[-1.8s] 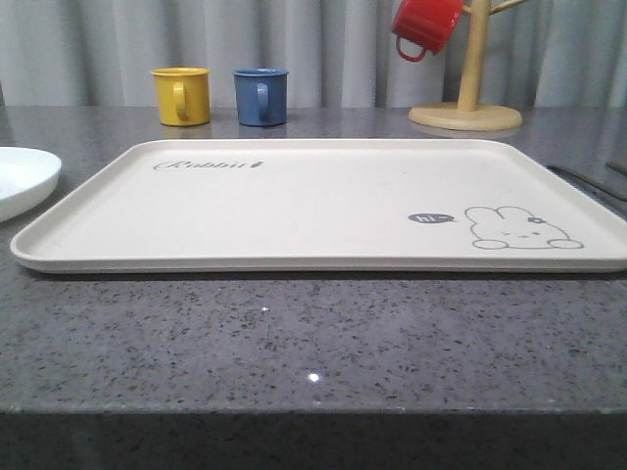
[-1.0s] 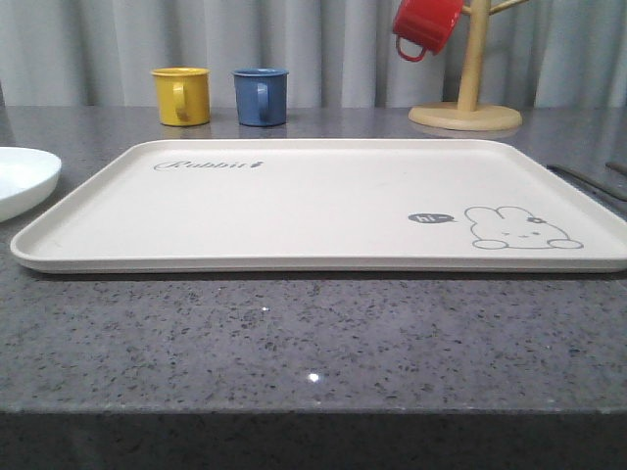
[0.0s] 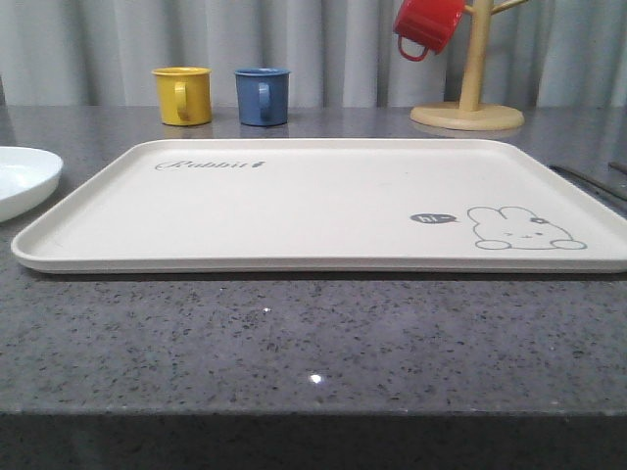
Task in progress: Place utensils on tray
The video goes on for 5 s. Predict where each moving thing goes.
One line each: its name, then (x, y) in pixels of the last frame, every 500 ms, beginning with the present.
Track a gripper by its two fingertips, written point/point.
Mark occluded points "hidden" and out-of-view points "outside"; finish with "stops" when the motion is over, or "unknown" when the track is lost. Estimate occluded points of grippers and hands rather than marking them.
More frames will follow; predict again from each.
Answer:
white plate: (22, 181) (22, 181) (22, 181) (22, 181) (22, 181) (14, 178) (21, 126) (127, 112) (226, 166) (229, 188) (228, 188)
left gripper: outside outside outside outside outside outside outside (167, 120)/(131, 96) (301, 179)/(267, 158) (301, 145)/(261, 134) outside

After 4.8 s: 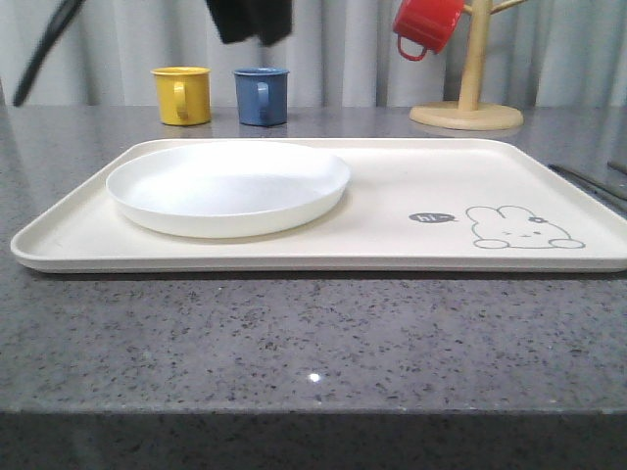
metal fork: (594, 184) (594, 184) (594, 184) (594, 184) (594, 184) (594, 184) (594, 184) (594, 184) (594, 184) (594, 184) (593, 159)
right gripper: outside outside outside outside outside outside outside (594, 181)/(625, 181) (592, 191)/(625, 190) (603, 194)/(625, 195) (607, 177)/(622, 178)

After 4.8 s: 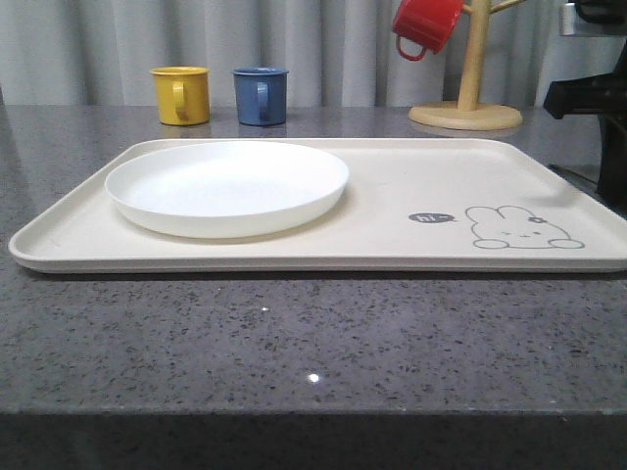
metal fork: (594, 184) (592, 121) (493, 131) (412, 182) (400, 200) stops
right gripper: (609, 203)/(624, 204) (603, 137)/(618, 139) (481, 137)/(496, 137) (394, 180)/(408, 179) (393, 170)/(413, 170) (404, 128)/(433, 129) (415, 87)/(454, 88) outside outside outside outside

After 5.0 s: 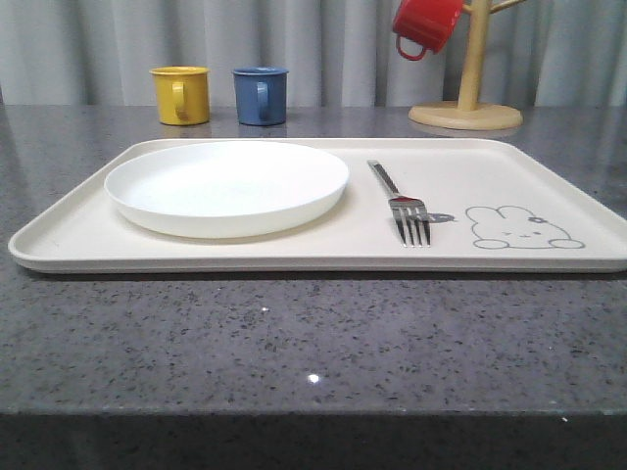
pair of metal chopsticks: hidden (563, 112) (479, 190) (474, 200) stops
right gripper: outside (558, 115)/(577, 118) (471, 195)/(490, 197) (470, 191)/(505, 192) outside outside outside outside outside outside (530, 193)/(544, 194)

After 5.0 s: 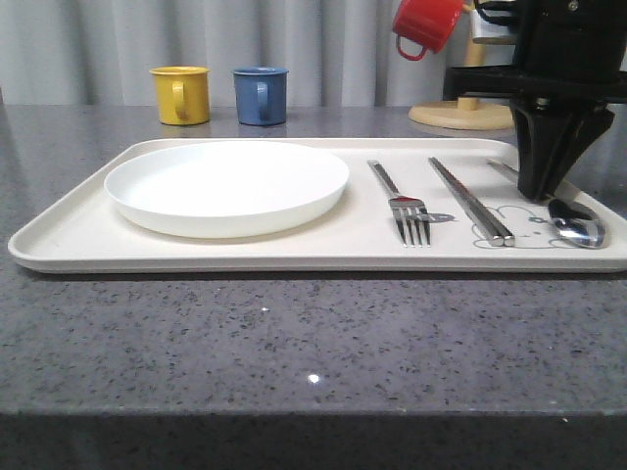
right gripper: (528, 197)/(542, 198) (541, 95)/(569, 97) outside outside outside outside outside outside outside outside outside

